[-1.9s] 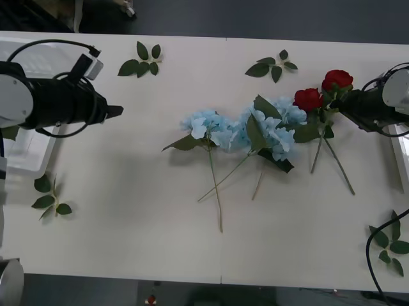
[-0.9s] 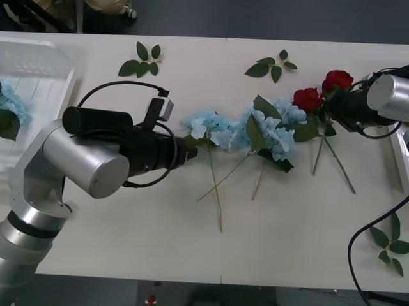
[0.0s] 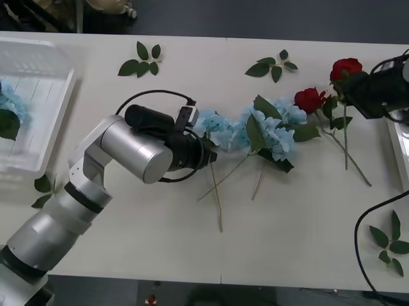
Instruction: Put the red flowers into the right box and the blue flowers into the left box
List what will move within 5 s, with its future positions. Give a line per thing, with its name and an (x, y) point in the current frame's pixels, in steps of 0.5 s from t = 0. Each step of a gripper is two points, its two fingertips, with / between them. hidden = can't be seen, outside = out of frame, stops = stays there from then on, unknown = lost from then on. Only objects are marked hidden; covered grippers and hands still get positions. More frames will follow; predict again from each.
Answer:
blue hydrangea: (206, 145) (206, 145) (205, 145) (202, 141) (198, 137) (139, 108) (81, 80) (35, 87) (4, 103) (16, 117) (18, 119)
red rose: (346, 99) (379, 81) (406, 67) hidden hidden hidden hidden hidden hidden hidden hidden
robot's left gripper: (214, 156)/(183, 149) (215, 153)/(185, 145) (215, 160)/(186, 147) (210, 161)/(189, 151) (191, 148)/(190, 148) (170, 131)/(169, 131) (73, 93)/(73, 93) outside outside outside (8, 125)/outside
robot's right gripper: (344, 102)/(345, 102) (385, 91)/(385, 91) outside outside outside outside outside outside (346, 120)/(378, 103) (321, 129)/(350, 112) (325, 133)/(355, 118)

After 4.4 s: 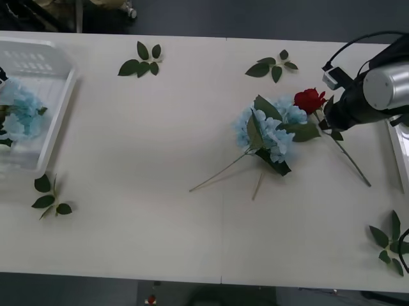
blue hydrangea: (256, 144) (256, 144) (256, 144) (256, 144) (256, 144) (256, 144) (256, 144) (256, 144) (256, 144) (258, 148) (260, 151)
robot's left gripper: outside (7, 128)/outside (63, 94)/(40, 72) (137, 106)/(118, 82) (187, 130)/(170, 105) (213, 156)/(198, 130) (231, 183)/(219, 153) (229, 193)/(219, 167) (225, 185)/(219, 172) (221, 178)/(221, 177) (220, 176)/(220, 176)
robot's right gripper: (322, 126)/(351, 109) (324, 133)/(354, 119) (322, 139)/(351, 126) (316, 144)/(343, 131) (328, 136)/(331, 134) (334, 137)/(335, 137) (368, 104)/(369, 104) outside outside outside outside

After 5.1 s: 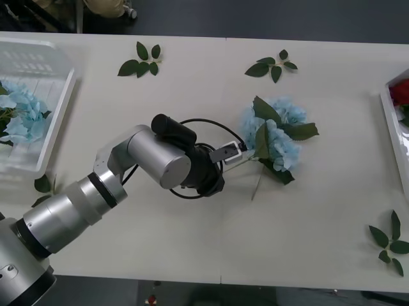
blue hydrangea: (261, 152) (188, 133) (80, 104) (33, 83) (17, 80) (1, 78) (1, 86) (1, 92) stops
robot's left gripper: (220, 175)/(220, 174) (144, 132)/(144, 132) (30, 93)/(30, 93) outside outside outside outside (22, 102)/outside (84, 105)/(61, 76) (135, 131)/(119, 106) (160, 154)/(155, 124)
robot's right gripper: outside outside (408, 95)/outside (346, 88)/(385, 99) (305, 116)/(343, 125) (275, 137)/(311, 147) (259, 136)/(292, 147) (256, 141)/(287, 151) (257, 146)/(286, 157) (263, 145)/(278, 151) (269, 148)/(275, 150)

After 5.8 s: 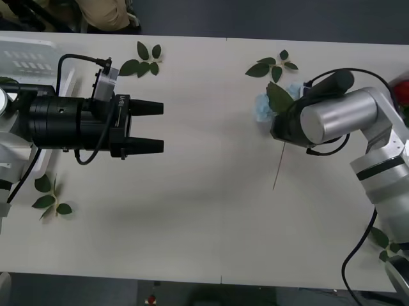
blue hydrangea: (287, 116) (346, 78) (366, 55) (320, 66) (282, 74) (258, 69) (240, 68) (242, 68) (240, 68) (242, 68) (245, 62)
robot's left gripper: (163, 144)/(163, 110) (183, 151)/(184, 119) (183, 151)/(184, 119) (180, 147)/(181, 117) (188, 149)/(185, 124) (231, 141)/(221, 120) (250, 135)/(239, 116) (260, 149)/(249, 129) (262, 147)/(255, 132) (259, 137)/(259, 137) (259, 137)/(259, 137)
robot's right gripper: (282, 136)/(283, 136) (347, 99)/(348, 99) (362, 83)/(362, 83) (312, 97)/(312, 96) (277, 101)/(278, 101) (241, 101)/(241, 101) (233, 98)/(233, 98) (233, 98)/(233, 98) (233, 98)/(233, 98) (234, 96)/(234, 96) (231, 103)/(236, 90)

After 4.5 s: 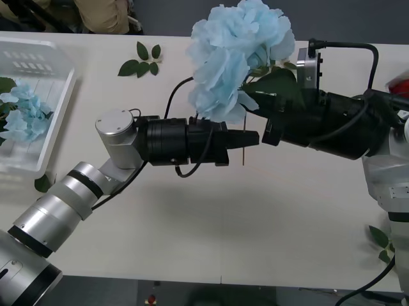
blue hydrangea: (242, 68) (245, 62) (224, 52) (116, 49) (35, 45) (17, 56) (14, 69) (1, 62) (8, 78) (33, 90) (32, 89)
robot's left gripper: (259, 137)/(259, 137) (259, 137)/(259, 137) (245, 134)/(245, 134) (137, 115)/(137, 115) (67, 114)/(67, 114) (4, 113)/(4, 113) outside outside outside outside outside
robot's right gripper: (234, 96)/(234, 96) (231, 103)/(236, 90) (226, 115)/(240, 81) (244, 124)/(255, 87) (265, 152)/(271, 113) (273, 182)/(277, 145) (281, 196)/(280, 157) (281, 196)/(280, 157) (282, 200)/(280, 160) stops

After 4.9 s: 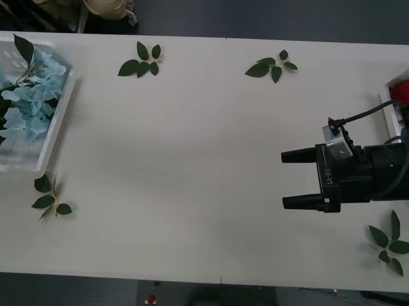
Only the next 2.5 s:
robot's left gripper: outside outside (51, 59)/(28, 35) (122, 105)/(104, 83) (160, 144)/(155, 114) (177, 184)/(181, 149)

